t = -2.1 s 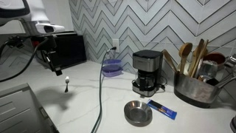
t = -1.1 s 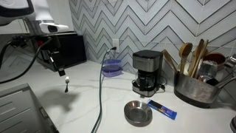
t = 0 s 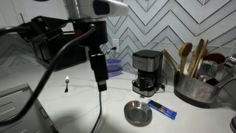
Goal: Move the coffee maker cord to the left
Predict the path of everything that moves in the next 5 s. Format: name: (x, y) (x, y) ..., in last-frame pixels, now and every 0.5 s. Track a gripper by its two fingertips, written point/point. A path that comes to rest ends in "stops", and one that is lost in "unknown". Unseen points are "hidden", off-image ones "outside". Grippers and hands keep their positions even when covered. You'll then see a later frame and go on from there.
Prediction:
gripper: (103, 90)/(98, 75) (127, 91)/(116, 75) (127, 90)/(116, 74) (144, 90)/(134, 74) (166, 97)/(158, 79) (170, 96)/(164, 79) (170, 95)/(165, 79) (161, 95)/(158, 80) (162, 96)/(160, 81) (160, 94)/(160, 86) (159, 90)/(159, 87)

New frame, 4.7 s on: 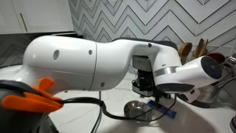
gripper: (159, 92)/(160, 87) (158, 89)/(158, 88) (162, 89)/(162, 89) (156, 88)/(156, 87) (158, 93)/(157, 83) (160, 93)/(159, 82) (159, 91)/(159, 83) (159, 89)/(159, 88) (159, 90)/(159, 89) (156, 94)/(156, 93) (154, 90)/(154, 88)

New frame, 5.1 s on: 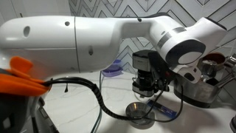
black coffee maker cord: (142, 83) (136, 80) (131, 76) (126, 72) (126, 71) (125, 70) (125, 70) (124, 76) (124, 76) stops
gripper: (153, 90)/(153, 88) (141, 90)/(141, 89) (132, 85)/(133, 84) (127, 78)/(127, 77) (126, 78)/(126, 77) (122, 73)/(122, 72) (122, 72)/(123, 72) (122, 78)/(122, 77) (122, 80)/(123, 79) (123, 81)/(123, 80) (124, 82)/(124, 81)

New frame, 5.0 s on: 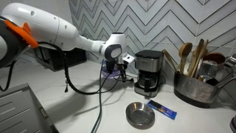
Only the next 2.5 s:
gripper: (124, 82)/(124, 81) (127, 80)/(125, 77) (124, 78)/(121, 73) (120, 77)/(115, 73) (113, 71)/(104, 70) (111, 66)/(98, 66)

